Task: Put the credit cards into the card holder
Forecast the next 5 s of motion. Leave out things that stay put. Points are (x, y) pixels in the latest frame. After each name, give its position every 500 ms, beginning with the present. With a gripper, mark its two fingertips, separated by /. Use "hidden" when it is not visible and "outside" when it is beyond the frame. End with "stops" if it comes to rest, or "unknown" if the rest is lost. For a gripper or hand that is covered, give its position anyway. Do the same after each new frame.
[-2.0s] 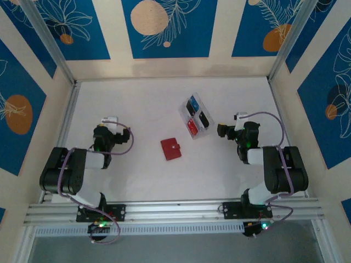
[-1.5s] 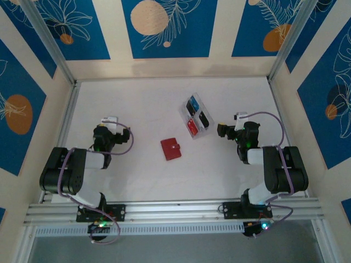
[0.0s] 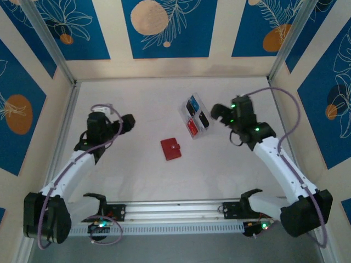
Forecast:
robot's left gripper: (116, 122)/(131, 117) (159, 140)/(161, 139) (165, 141)/(165, 141) (165, 145)/(165, 145) (165, 145)/(165, 145) (165, 145)/(165, 145) (166, 145)/(166, 145) (166, 145)/(166, 145) (167, 144)/(167, 144) (169, 147)/(169, 147) (170, 147)/(170, 147)
robot's right gripper: (218, 110)/(236, 118) (183, 141)/(191, 140) (173, 145)/(181, 143) (171, 147)/(179, 144) (171, 147)/(179, 143) (170, 148)/(179, 146) (171, 147)/(180, 144) (174, 146)/(175, 146) (185, 146)/(186, 145) (187, 150)/(195, 148) (179, 145)/(179, 145)

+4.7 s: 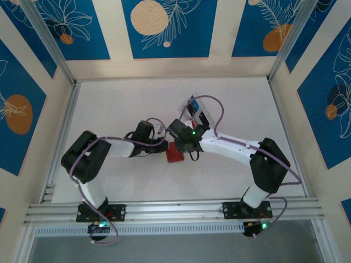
robot's left gripper: (169, 147)/(169, 147) (170, 148)/(170, 148) (170, 148)/(170, 148) (170, 145)/(171, 145) (166, 154)/(166, 154) (167, 155)/(167, 155) (168, 155)/(168, 155) (167, 155)/(168, 155) (159, 153)/(163, 152) (149, 151)/(153, 150) (157, 151)/(157, 151)
robot's right gripper: (182, 145)/(189, 144) (181, 146)/(182, 146) (187, 148)/(188, 148) (187, 148)/(188, 148) (187, 148)/(187, 148) (185, 149)/(185, 149) (182, 149)/(186, 149) (174, 146)/(180, 147) (169, 150)/(176, 150) (164, 153)/(172, 153) (167, 154)/(176, 154)

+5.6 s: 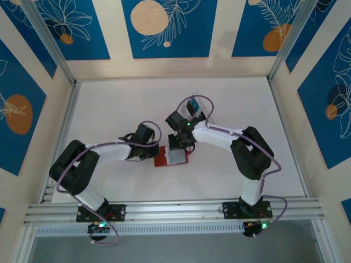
robot's left gripper: (158, 152)/(158, 152) (158, 152)/(158, 152) (158, 152)/(159, 152) (160, 152)/(168, 152) (166, 158)/(172, 160) (168, 159)/(168, 159) (169, 159)/(169, 159) (169, 159)/(169, 159) (165, 157)/(165, 157) (159, 160)/(163, 160) (150, 156)/(154, 155)
robot's right gripper: (175, 146)/(176, 146) (180, 149)/(181, 149) (173, 151)/(173, 151) (173, 151)/(173, 151) (173, 151)/(174, 151) (173, 148)/(177, 148) (179, 148)/(179, 148) (180, 153)/(181, 153) stops

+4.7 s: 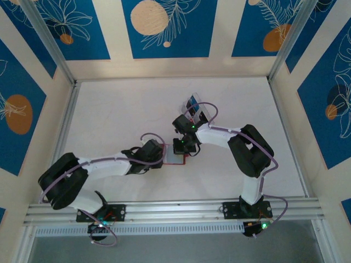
black credit card: (204, 119) (204, 119) (204, 119) (204, 119) (204, 119) (204, 119) (204, 119) (204, 119) (204, 119) (204, 119) (197, 124)
robot's left gripper: (154, 160)/(159, 159) (157, 149)/(159, 149) (161, 152)/(162, 152) (158, 154)/(158, 154) (157, 155)/(157, 155) stops
robot's right gripper: (178, 153)/(178, 153) (178, 153)/(178, 153) (178, 153)/(178, 153) (178, 152)/(179, 152) (179, 148)/(180, 148) (190, 122)/(196, 121) (202, 114)/(209, 114) (203, 116)/(208, 115) (202, 116)/(207, 115) (202, 118)/(205, 118) (201, 115)/(201, 115)

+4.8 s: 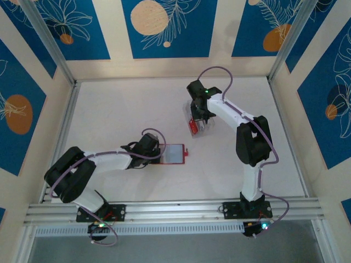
black credit card: (203, 119) (188, 130) (175, 140) (169, 146) (166, 149) (167, 149) (167, 149) (166, 149) (166, 150) (165, 152) (164, 154)
robot's left gripper: (157, 156)/(158, 156) (155, 159)/(156, 159) (153, 160)/(154, 160) (153, 160)/(154, 160) (153, 160)/(154, 160) (153, 160)/(153, 160) (153, 160)/(154, 160) (153, 160)/(154, 160) (153, 160)/(153, 160) (151, 158)/(153, 158) (149, 161)/(149, 161)
robot's right gripper: (202, 117)/(203, 117) (192, 114)/(192, 114) (176, 136)/(177, 136) (169, 143)/(170, 143) (167, 147)/(168, 147) (168, 147)/(169, 147) (168, 146)/(168, 146) (167, 147)/(167, 147) (167, 148)/(168, 148) (166, 152)/(166, 152) (166, 152)/(166, 152)

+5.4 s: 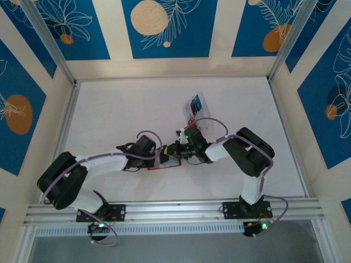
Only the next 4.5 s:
robot's right gripper: (165, 152)/(165, 152) (164, 151)/(164, 152) (164, 152)/(165, 153) (165, 154)/(165, 154) (164, 154)/(165, 154) (165, 155)/(165, 155) (166, 156)/(166, 156) (165, 156)/(166, 156) (158, 164)/(162, 164) (162, 163)/(167, 164)

